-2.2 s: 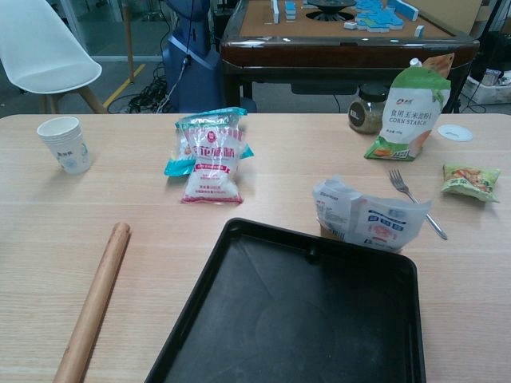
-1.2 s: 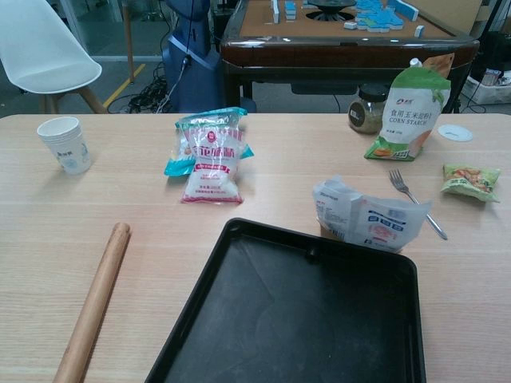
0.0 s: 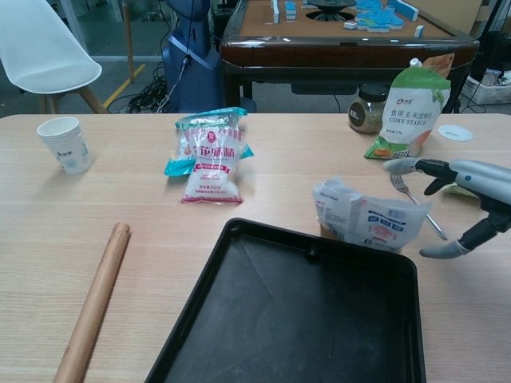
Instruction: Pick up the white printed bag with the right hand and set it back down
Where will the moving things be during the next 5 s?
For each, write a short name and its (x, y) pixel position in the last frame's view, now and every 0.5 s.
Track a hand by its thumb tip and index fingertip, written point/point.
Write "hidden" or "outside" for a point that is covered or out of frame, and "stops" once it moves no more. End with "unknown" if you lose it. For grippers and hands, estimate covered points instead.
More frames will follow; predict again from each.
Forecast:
white printed bag: (367, 217) (369, 215) (374, 202) (377, 188) (374, 184) (373, 182) (380, 176) (400, 146) (407, 151) (406, 184) (413, 213)
right robot hand: (421, 252)/(383, 166) (384, 248)/(355, 169) (388, 223)/(368, 154) (388, 212)/(373, 150) (375, 213)/(368, 162) (382, 196)/(372, 166) (400, 163)/(382, 156) (421, 120)/(400, 124) (425, 118)/(400, 129) (415, 147)/(389, 163) (417, 180)/(392, 195)

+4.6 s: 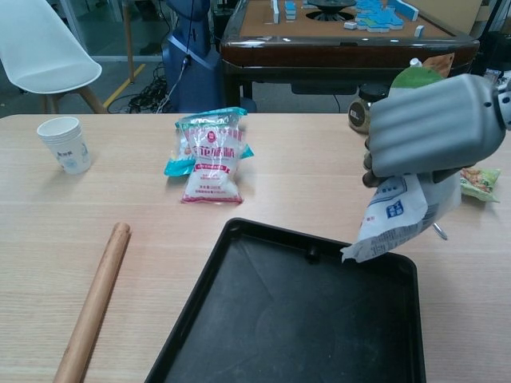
white printed bag: (409, 202) (415, 216) (416, 219) (418, 215) (409, 196) (397, 195) (383, 187) (372, 167) (360, 163) (353, 179) (360, 192)
right robot hand: (414, 166)/(388, 181) (418, 185)/(393, 200) (419, 190)/(395, 205) (421, 186)/(398, 201) (413, 165)/(389, 179) (406, 159)/(382, 172) (401, 156)/(379, 161) (394, 143)/(373, 143) (380, 144)/(362, 140) (363, 169)/(356, 153) (364, 197)/(363, 162)

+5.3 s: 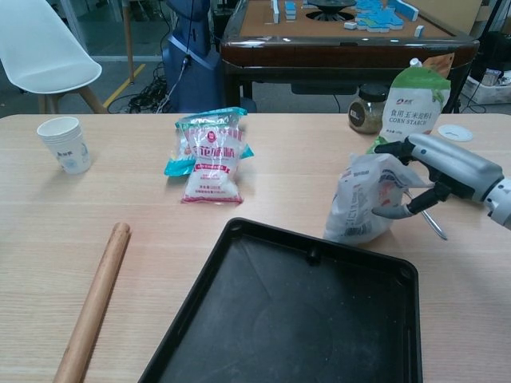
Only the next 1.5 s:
white printed bag: (366, 198) (377, 203) (379, 210) (379, 210)
right robot hand: (372, 211)/(368, 165) (379, 219)/(376, 176) (413, 215)/(403, 184) outside

